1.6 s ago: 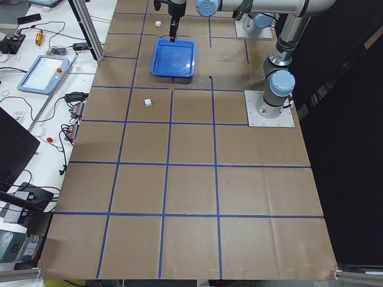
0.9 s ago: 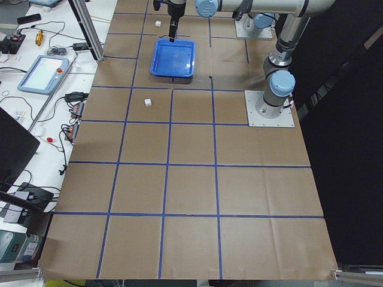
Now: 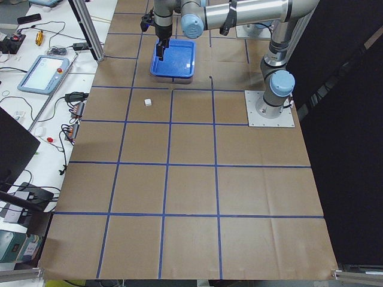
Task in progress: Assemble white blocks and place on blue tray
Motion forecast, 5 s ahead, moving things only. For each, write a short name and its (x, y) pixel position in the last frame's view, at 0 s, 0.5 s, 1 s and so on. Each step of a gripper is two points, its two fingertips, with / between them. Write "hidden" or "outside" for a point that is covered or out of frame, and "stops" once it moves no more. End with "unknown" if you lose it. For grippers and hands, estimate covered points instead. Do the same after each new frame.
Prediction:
white block: (148, 102) (148, 102) (148, 102) (148, 102) (148, 102) (148, 102) (148, 102) (148, 96) (147, 87) hidden hidden
robot's left gripper: (162, 59)/(167, 48) (150, 80)/(160, 70) (139, 95)/(154, 89) (138, 101)/(153, 97) (140, 103)/(154, 100) (140, 106)/(154, 102) (142, 106)/(153, 103) (144, 105)/(150, 103) (145, 89)/(151, 89) (157, 65)/(163, 66) (169, 57)/(174, 58)
robot's right gripper: outside outside outside outside (165, 3)/(152, 3) (164, 17)/(152, 17) (164, 22)/(153, 22) (165, 25)/(154, 24) (165, 25)/(154, 24) (163, 25)/(155, 24) (160, 24)/(156, 23)

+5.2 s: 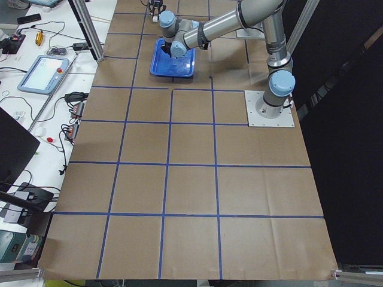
white block: (155, 19) (159, 17) (163, 15) hidden hidden hidden hidden hidden hidden (178, 53) (179, 54)
robot's left gripper: (172, 57)/(177, 58) (175, 60)/(180, 61) (175, 61)/(181, 62) (171, 58)/(183, 59) (172, 55)/(186, 54) (175, 57)/(189, 54) (177, 54)/(189, 47) (179, 55)/(187, 45) (181, 53)/(186, 42) stops
robot's right gripper: (159, 21)/(154, 20) (158, 14)/(153, 13) (166, 16)/(161, 16) (173, 19)/(168, 19) (177, 22)/(172, 23) (180, 29)/(175, 29) (181, 39)/(176, 39) (183, 48)/(178, 48) (182, 52)/(178, 52) (182, 54)/(177, 53) (182, 55)/(178, 54)

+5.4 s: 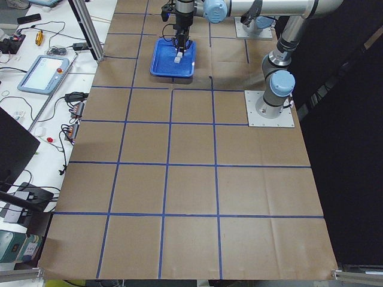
robot's right gripper: (183, 56)/(178, 56) (183, 57)/(178, 56) (183, 58)/(178, 57) (182, 57)/(177, 57) (182, 57)/(177, 57) (181, 57)/(176, 56) (182, 58)/(177, 57) (182, 58)/(177, 58) (181, 58)/(176, 57) (184, 56)/(172, 54) (178, 51)/(166, 48)

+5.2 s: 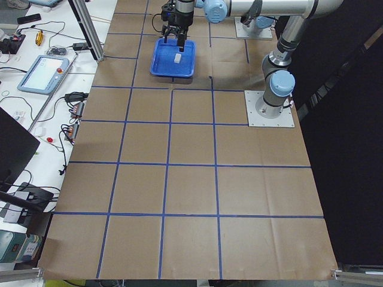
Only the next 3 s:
robot's right gripper: (178, 47)/(166, 44) (176, 37)/(169, 33) (178, 24)/(175, 17) (175, 6)/outside outside outside outside

